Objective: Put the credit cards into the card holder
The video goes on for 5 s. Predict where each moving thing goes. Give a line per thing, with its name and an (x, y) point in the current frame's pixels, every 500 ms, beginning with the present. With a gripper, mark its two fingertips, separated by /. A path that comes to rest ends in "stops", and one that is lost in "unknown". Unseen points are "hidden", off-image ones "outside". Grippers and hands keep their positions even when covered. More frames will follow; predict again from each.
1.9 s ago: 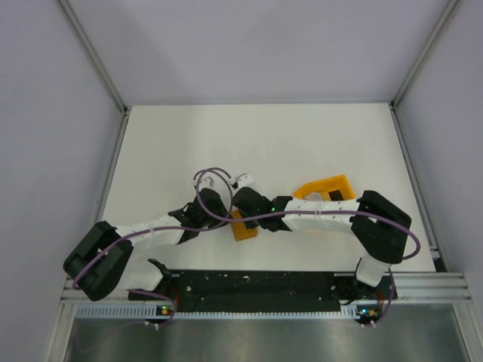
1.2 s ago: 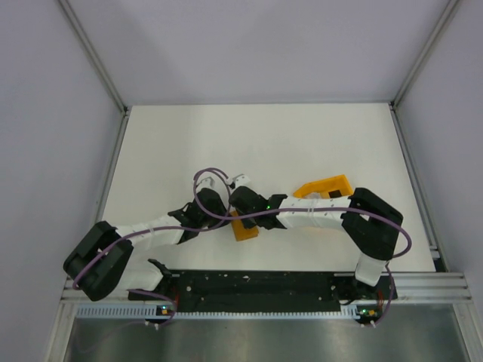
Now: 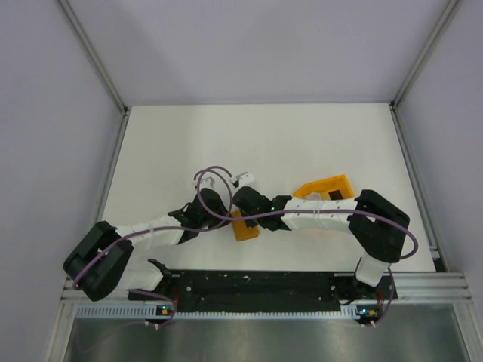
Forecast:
orange leather card holder: (244, 225) (245, 225) (245, 225) (246, 226) (246, 227) (245, 227) (239, 228) (231, 232) (249, 234) stops
robot's left gripper: (230, 218)/(232, 218) (231, 218)/(232, 218) (231, 218)/(232, 218) (231, 219)/(233, 218) (232, 219)/(233, 219) (231, 220)/(232, 220) (227, 219)/(228, 219) (220, 220)/(221, 220) (222, 218)/(227, 217) (229, 221)/(236, 220) (240, 225)/(244, 224)
robot's right gripper: (248, 215)/(248, 215) (247, 217)/(247, 217) (246, 217)/(246, 217) (246, 220)/(246, 220) (248, 220)/(248, 220) (245, 221)/(245, 221) (239, 222)/(239, 222) (231, 225)/(231, 225) (247, 220)/(259, 220) (271, 244)/(283, 245) (254, 235)/(266, 237)

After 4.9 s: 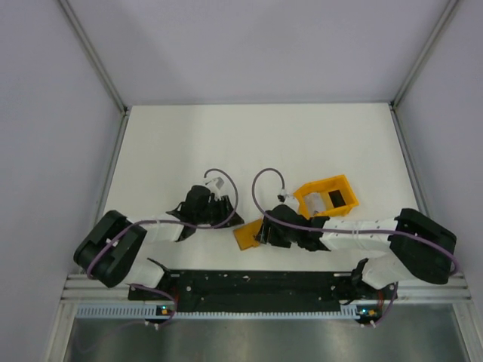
orange leather card holder: (251, 234) (251, 239) (251, 240) (251, 240) (248, 232) (249, 227) (247, 225) (243, 220) stops
robot's left gripper: (237, 222)/(243, 221) (236, 239)/(239, 238) (231, 232)/(237, 230) (234, 243)/(239, 242) (236, 232)/(239, 231) (235, 225)/(239, 224) (235, 234)/(240, 232) (234, 232)/(239, 230) (227, 225)/(234, 222) (223, 225)/(229, 222) (224, 223)/(230, 220)
robot's right gripper: (257, 238)/(270, 240) (252, 226)/(264, 227) (262, 216)/(274, 216) (256, 248)/(269, 248) (250, 222)/(261, 223) (257, 214)/(269, 215) (247, 230)/(259, 231) (245, 218)/(257, 219) (253, 205)/(266, 203) (245, 214)/(254, 211) (242, 216)/(249, 213)

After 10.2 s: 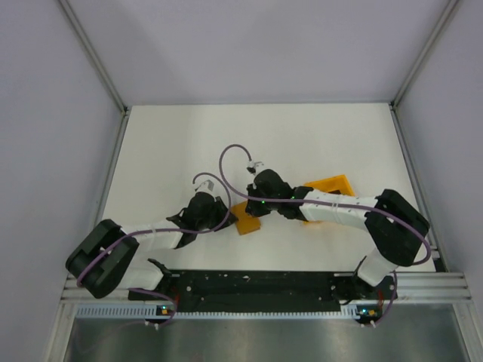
orange leather card holder: (246, 218) (246, 218) (246, 218) (246, 218) (246, 217) (246, 217) (242, 213) (237, 208) (249, 212) (257, 214) (257, 214)
robot's left gripper: (233, 220)/(237, 219) (233, 220)/(237, 219) (233, 220)/(237, 219) (233, 220)/(237, 219) (233, 221)/(237, 219) (232, 222)/(236, 220) (231, 222)/(235, 221) (229, 221)/(233, 220) (222, 219)/(227, 218) (222, 220)/(227, 218) (219, 220)/(239, 215)
robot's right gripper: (246, 210)/(247, 210) (243, 212)/(243, 212) (242, 215)/(242, 215) (240, 214)/(240, 214) (240, 214)/(240, 214) (241, 216)/(241, 216) (240, 216)/(240, 216) (228, 208)/(228, 208) (243, 209)/(243, 209) (255, 209)/(256, 209) (267, 199)/(276, 199)

